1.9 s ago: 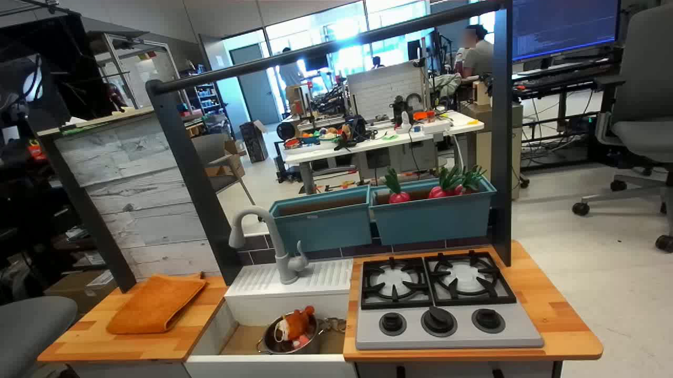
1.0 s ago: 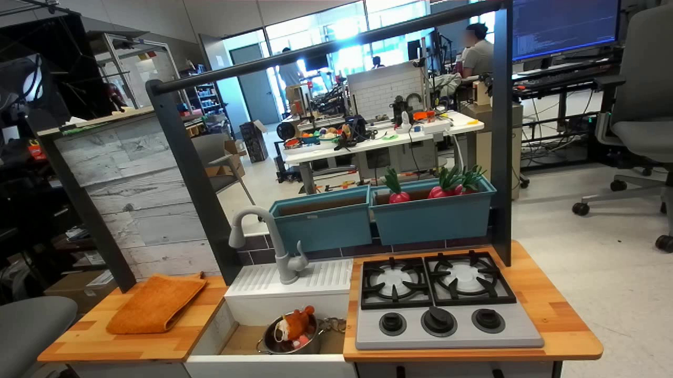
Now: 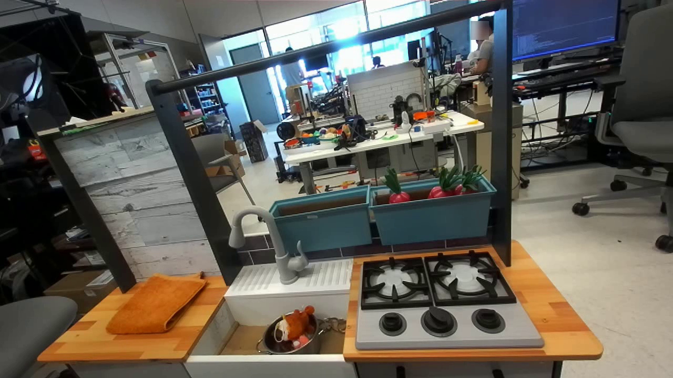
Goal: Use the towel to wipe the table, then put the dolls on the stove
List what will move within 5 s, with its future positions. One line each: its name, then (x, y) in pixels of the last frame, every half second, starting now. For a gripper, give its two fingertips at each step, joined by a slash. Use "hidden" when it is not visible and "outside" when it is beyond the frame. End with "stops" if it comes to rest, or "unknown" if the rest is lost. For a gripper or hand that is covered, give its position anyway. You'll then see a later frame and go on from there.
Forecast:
gripper: outside outside outside outside outside (80, 244)/(55, 245) (117, 263)/(94, 263) (121, 256)/(94, 251) (158, 289)/(142, 279) (159, 284)/(137, 279) (157, 288)/(131, 282)

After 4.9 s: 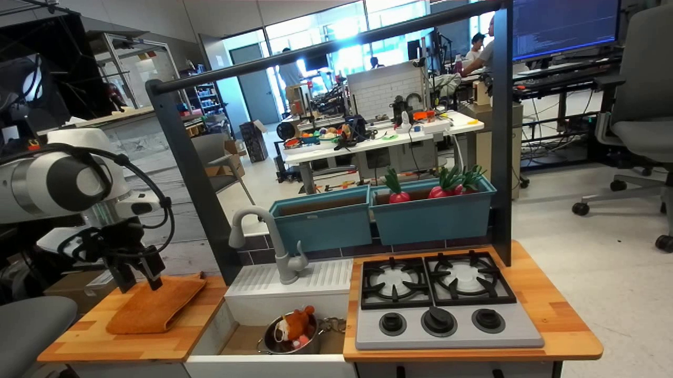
orange towel: (157, 305) (157, 305) (156, 305) (137, 312) (106, 319) (127, 305) (154, 302) (108, 328) (93, 344) (116, 343) (131, 335)
gripper: (158, 287)/(132, 281) (156, 302)/(128, 299) (161, 321)/(133, 319) (149, 340)/(122, 336) (94, 353)/(59, 356) (136, 333)/(110, 329) (171, 331)/(154, 319) (98, 367)/(73, 361) outside outside (123, 358)/(110, 340)

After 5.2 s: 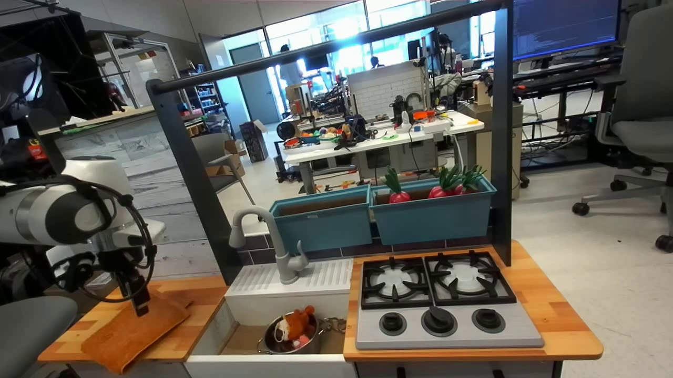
orange towel: (136, 331) (136, 331) (136, 331) (134, 331) (118, 335) (145, 322) (172, 309) (125, 324) (67, 343) (115, 328) (135, 320)
gripper: (143, 315)/(129, 298) (161, 289)/(147, 272) (161, 307)/(146, 292) (163, 326)/(147, 312) (151, 340)/(139, 326) (149, 325)/(138, 310) (194, 320)/(191, 302) (159, 333)/(155, 316) (108, 348)/(96, 339) (151, 323)/(138, 318) (165, 308)/(151, 302)

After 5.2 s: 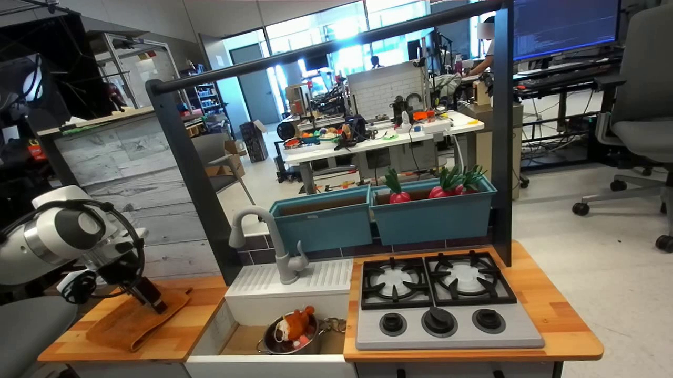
orange towel: (138, 318) (111, 322) (119, 318) (161, 312) (153, 321) (125, 331) (125, 331) (122, 332) (104, 339) (89, 337) (134, 317)
gripper: (164, 309)/(150, 303) (136, 331)/(119, 322) (145, 320)/(131, 309) (205, 315)/(199, 302) (177, 325)/(169, 314) (157, 308)/(137, 307) (168, 297)/(143, 298) (143, 325)/(121, 328) (127, 340)/(99, 343) (106, 331)/(79, 334) (164, 318)/(143, 316)

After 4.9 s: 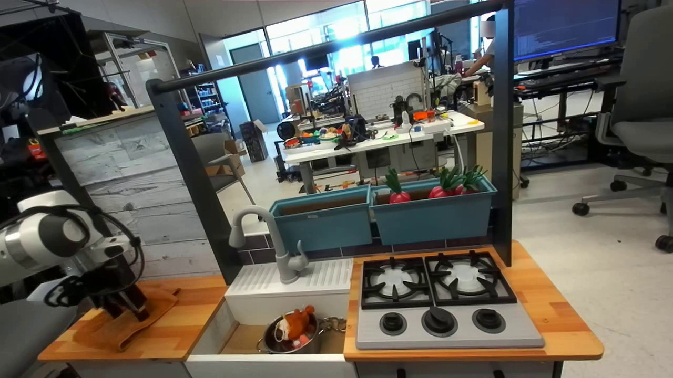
orange towel: (124, 319) (161, 311) (166, 311) (179, 307) stops
gripper: (146, 318)/(124, 318) (182, 320)/(164, 316) (183, 312)/(167, 307) (207, 305)/(196, 294) (204, 308)/(193, 296) (201, 293)/(185, 289) (193, 261)/(167, 262) (207, 265)/(182, 266) (274, 289)/(248, 288) (299, 304)/(272, 301) (296, 312)/(271, 307)

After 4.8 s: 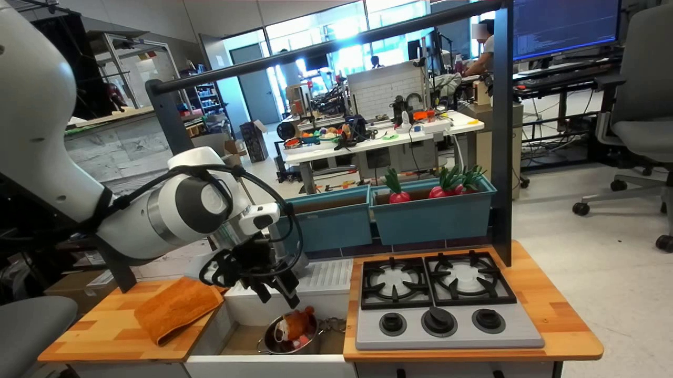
brown plush doll: (296, 323) (296, 324) (300, 328) (299, 327) (304, 310) (336, 276) (379, 251) (380, 259) (382, 267) stops
gripper: (296, 304)/(270, 300) (304, 325)/(280, 318) (314, 332)/(295, 326) (308, 329)/(302, 328) (304, 307)/(301, 306) (344, 278)/(341, 274) (382, 250)/(380, 246) (388, 254)/(385, 241) (350, 267)/(340, 238) (317, 281)/(296, 253) (316, 303)/(288, 280)

